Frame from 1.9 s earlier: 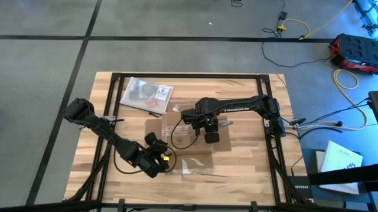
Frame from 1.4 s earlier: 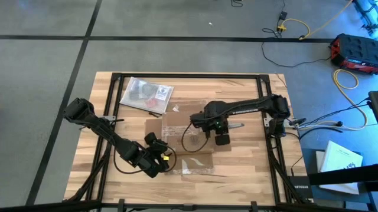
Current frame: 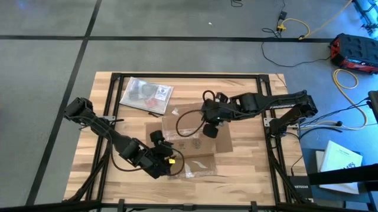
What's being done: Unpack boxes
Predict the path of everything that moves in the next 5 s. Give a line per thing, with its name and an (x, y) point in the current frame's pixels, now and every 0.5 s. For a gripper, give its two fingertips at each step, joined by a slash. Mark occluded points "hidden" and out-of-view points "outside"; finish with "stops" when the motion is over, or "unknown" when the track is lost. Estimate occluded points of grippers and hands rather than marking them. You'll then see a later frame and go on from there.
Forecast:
silver utility knife: (210, 117) (201, 115) (196, 115) (191, 115) (188, 116) (185, 116) (182, 117) (184, 117) (187, 117) (189, 117) (192, 110)
robot's left gripper: (174, 144)/(177, 154) (178, 130)/(181, 141) (180, 122)/(184, 132) (186, 120)/(188, 130) (187, 121)/(189, 132) (187, 121)/(189, 132) (188, 122)/(191, 132) (191, 117)/(194, 128) (191, 118)/(194, 129) (190, 123)/(193, 133) (186, 127)/(189, 138)
robot's right gripper: (203, 117)/(204, 114) (196, 112)/(197, 110) (188, 112)/(189, 110) (186, 109)/(187, 108) (183, 110)/(184, 109) (179, 112)/(180, 110) (177, 116)/(178, 115) (177, 116)/(178, 115) (178, 117)/(179, 116) (182, 113)/(183, 112) (184, 105)/(185, 104)

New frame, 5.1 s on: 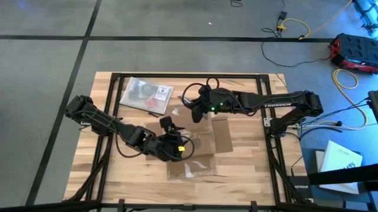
silver utility knife: (193, 108) (195, 107) (197, 108) (198, 108) (197, 107) (196, 107) (196, 106) (196, 105) (196, 105) (198, 105) (209, 109)
robot's right gripper: (185, 105)/(186, 103) (187, 103)/(188, 102) (189, 106)/(190, 104) (189, 105)/(190, 103) (189, 104)/(190, 102) (188, 104)/(190, 102) (188, 104)/(189, 102) (188, 104)/(189, 102) (188, 101)/(189, 100) (189, 102)/(190, 101) (201, 107)/(202, 106)

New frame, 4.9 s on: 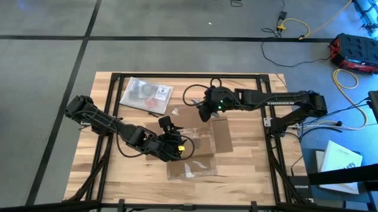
silver utility knife: (205, 108) (225, 115) (231, 120) (230, 122) (230, 122) (232, 129) (231, 130) (227, 129) (225, 126) (224, 125) (224, 122)
robot's left gripper: (184, 127)/(187, 138) (184, 127)/(187, 138) (188, 129)/(193, 138) (196, 120)/(200, 129) (197, 124)/(197, 133) (202, 129)/(201, 139) stops
robot's right gripper: (197, 106)/(198, 105) (217, 114)/(218, 113) (223, 122)/(224, 121) (221, 122)/(222, 121) (222, 120)/(223, 120) (224, 128)/(225, 128) (221, 128)/(222, 127) (219, 127)/(220, 127) (217, 122)/(218, 122) stops

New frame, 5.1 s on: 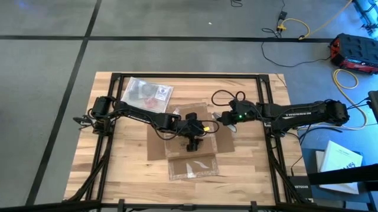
silver utility knife: (224, 122) (224, 122) (224, 123) (223, 124) (224, 128) (226, 134) (227, 139) (228, 141) (229, 142) (232, 146) (232, 144)
robot's right gripper: (217, 120)/(218, 120) (217, 121)/(218, 121) (217, 121)/(218, 121) (217, 123)/(218, 123) (218, 129)/(219, 129) (219, 134)/(220, 134) (219, 138)/(220, 137) (220, 141)/(221, 140) (222, 143)/(223, 142) (223, 146)/(224, 145) (224, 141)/(225, 141)

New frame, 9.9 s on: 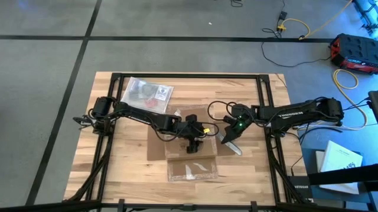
silver utility knife: (229, 143) (229, 144) (230, 147) (231, 151) (224, 151) (220, 144) (218, 131) (215, 118) (205, 118) (194, 121) (193, 122)
robot's left gripper: (202, 131)/(203, 140) (202, 130)/(203, 140) (202, 130)/(203, 139) (202, 130)/(203, 139) (203, 130)/(205, 139) (202, 124)/(204, 134) (196, 119)/(202, 127) (202, 124)/(204, 129) (202, 122)/(204, 128) stops
robot's right gripper: (222, 144)/(222, 144) (222, 145)/(222, 145) (223, 147)/(223, 147) (226, 152)/(226, 151) (216, 151)/(216, 150) (218, 153)/(218, 152) (211, 121)/(212, 121) (214, 114)/(214, 112) (200, 114)/(200, 113) (190, 119)/(189, 117) (190, 120)/(189, 118)

